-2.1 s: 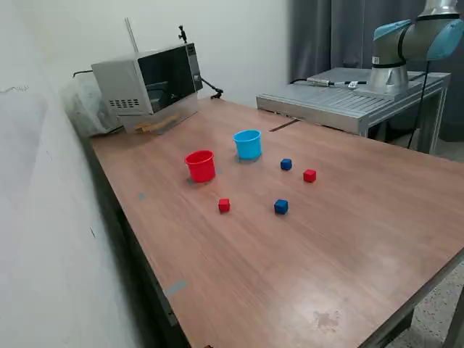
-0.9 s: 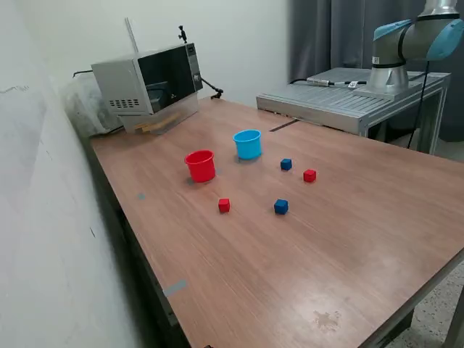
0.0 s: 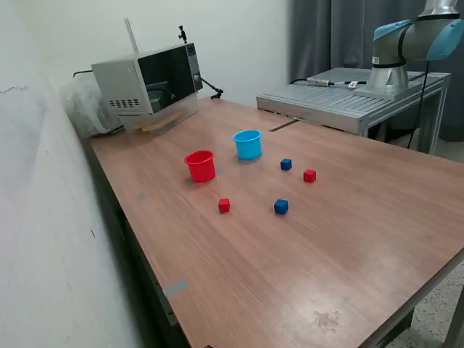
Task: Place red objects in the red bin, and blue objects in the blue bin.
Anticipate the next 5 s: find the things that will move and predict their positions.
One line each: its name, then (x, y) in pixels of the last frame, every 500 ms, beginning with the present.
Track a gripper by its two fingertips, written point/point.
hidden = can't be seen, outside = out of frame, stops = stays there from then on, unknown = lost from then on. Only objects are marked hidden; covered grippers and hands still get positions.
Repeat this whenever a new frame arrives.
gripper: outside (313, 8)/(340, 7) (305, 53)/(332, 56) (307, 102)/(334, 108) (301, 128)/(326, 134) (283, 146)/(307, 154) (265, 152)/(285, 161) (267, 154)/(288, 162) (273, 153)/(295, 161) (277, 154)/(300, 160) (279, 155)/(303, 161)

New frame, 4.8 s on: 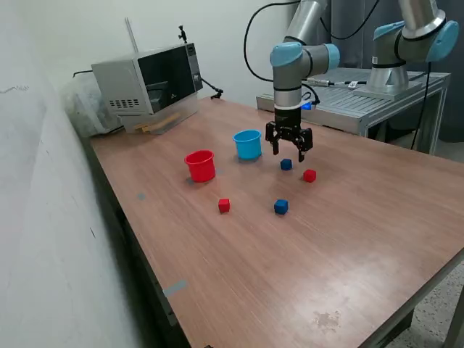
gripper: (278, 154)/(302, 161) (288, 160)/(294, 162) (290, 162)/(290, 162) (288, 156)/(288, 156) (287, 148)/(287, 148) (274, 141)/(299, 147) (277, 148)/(301, 154) (278, 153)/(302, 158) (275, 154)/(299, 160) (270, 155)/(293, 161) (268, 155)/(291, 161)

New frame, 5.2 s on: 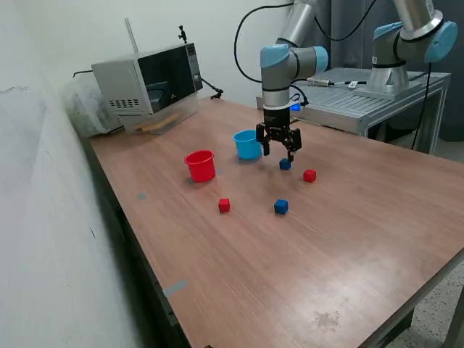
blue cube: (285, 165) (283, 163) (284, 162) (276, 143) (267, 120) (254, 116) (248, 120) hidden hidden hidden hidden
gripper: (269, 155)/(291, 161) (284, 162)/(284, 162) (285, 162)/(285, 162) (278, 142)/(278, 142) (266, 119)/(266, 119) (253, 113)/(253, 113) (248, 120)/(248, 120) (247, 126)/(247, 126) (238, 119)/(252, 125) (247, 112)/(264, 118) (279, 100)/(303, 105)

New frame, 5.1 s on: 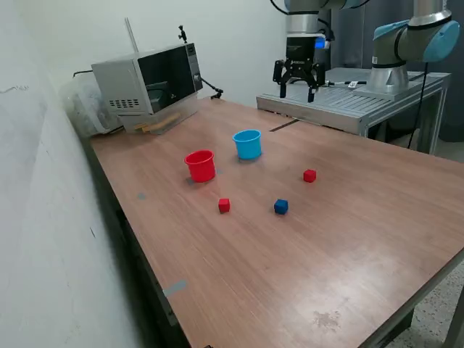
blue cube: (281, 207) (281, 207) (281, 207) (281, 207) (281, 207) (281, 207) (281, 207) (280, 206) (279, 206) (277, 177) (264, 140)
gripper: (284, 97)/(310, 101) (310, 86)/(343, 89) (319, 104)/(357, 107) (299, 150)/(335, 159) (289, 182)/(322, 195) (282, 196)/(313, 210) (269, 195)/(298, 209) (266, 196)/(294, 210) (280, 209)/(280, 209) (277, 192)/(277, 192) (267, 134)/(267, 134)

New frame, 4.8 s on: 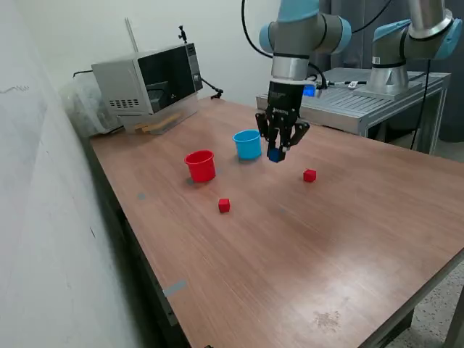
blue cube: (276, 155) (247, 117) (236, 108) (244, 115) (249, 119) (251, 120) hidden hidden hidden hidden hidden
gripper: (276, 157)/(276, 157) (246, 115)/(246, 115) (233, 108)/(233, 108) (245, 117)/(245, 117) (250, 121)/(250, 121) (251, 122)/(251, 122) (246, 117)/(257, 122) (245, 111)/(261, 118) (263, 81)/(283, 86) (316, 71)/(346, 73) (341, 90)/(375, 92)

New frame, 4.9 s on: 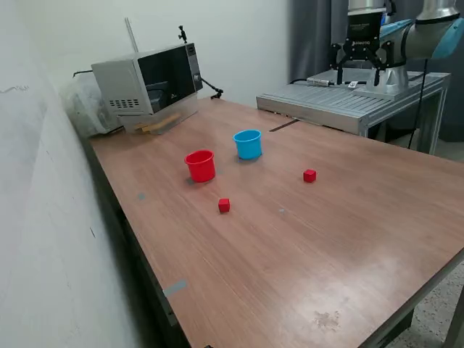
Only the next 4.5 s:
gripper: (341, 84)/(375, 85) (325, 115)/(358, 118) (305, 138)/(334, 143) (301, 148)/(329, 154) (311, 154)/(341, 159) (312, 160)/(343, 165) (304, 165)/(333, 172) (299, 165)/(326, 174) stops

